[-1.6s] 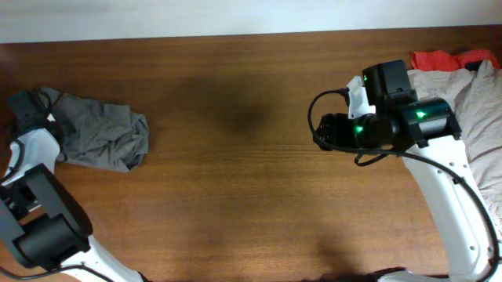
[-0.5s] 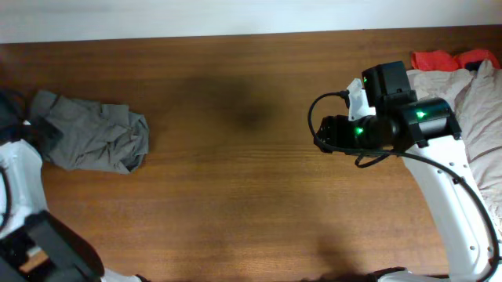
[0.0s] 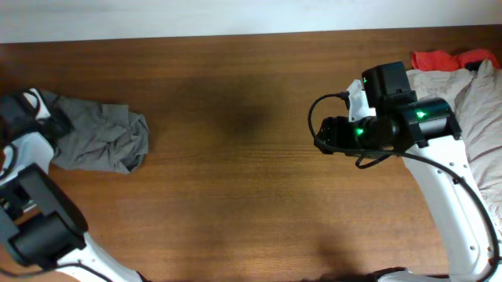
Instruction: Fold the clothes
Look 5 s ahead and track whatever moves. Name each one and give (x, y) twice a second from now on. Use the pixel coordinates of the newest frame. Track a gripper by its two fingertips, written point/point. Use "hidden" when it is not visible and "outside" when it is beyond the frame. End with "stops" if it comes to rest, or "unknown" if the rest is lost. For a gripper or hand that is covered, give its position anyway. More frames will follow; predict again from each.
dark grey folded garment: (93, 133) (87, 139) (82, 145) (78, 148) stops
robot's left gripper: (58, 124)/(59, 124) (58, 159)/(58, 159) (54, 137)/(64, 129) (79, 94)/(96, 96) (123, 120)/(172, 150) stops
robot's right gripper: (316, 143)/(342, 146) (316, 145)/(343, 148) (315, 130)/(339, 131) (345, 137)/(389, 129) (355, 162)/(402, 154) (355, 161)/(402, 153) (355, 167)/(402, 159) (365, 162)/(417, 147) (397, 198)/(459, 184) (357, 196)/(404, 183) (340, 194)/(379, 182)

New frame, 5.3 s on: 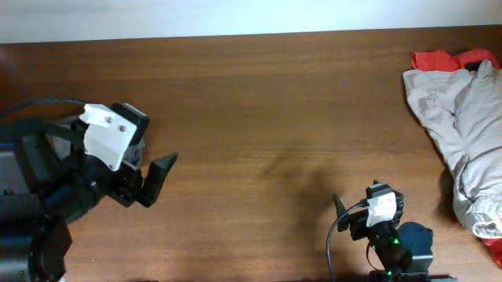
robot's left gripper: (124, 123)/(172, 152) (124, 123)/(172, 152) (124, 123)/(172, 152) (124, 123)/(172, 153) (118, 120)/(170, 150) (150, 166)/(192, 188) (164, 177)/(202, 198) stops

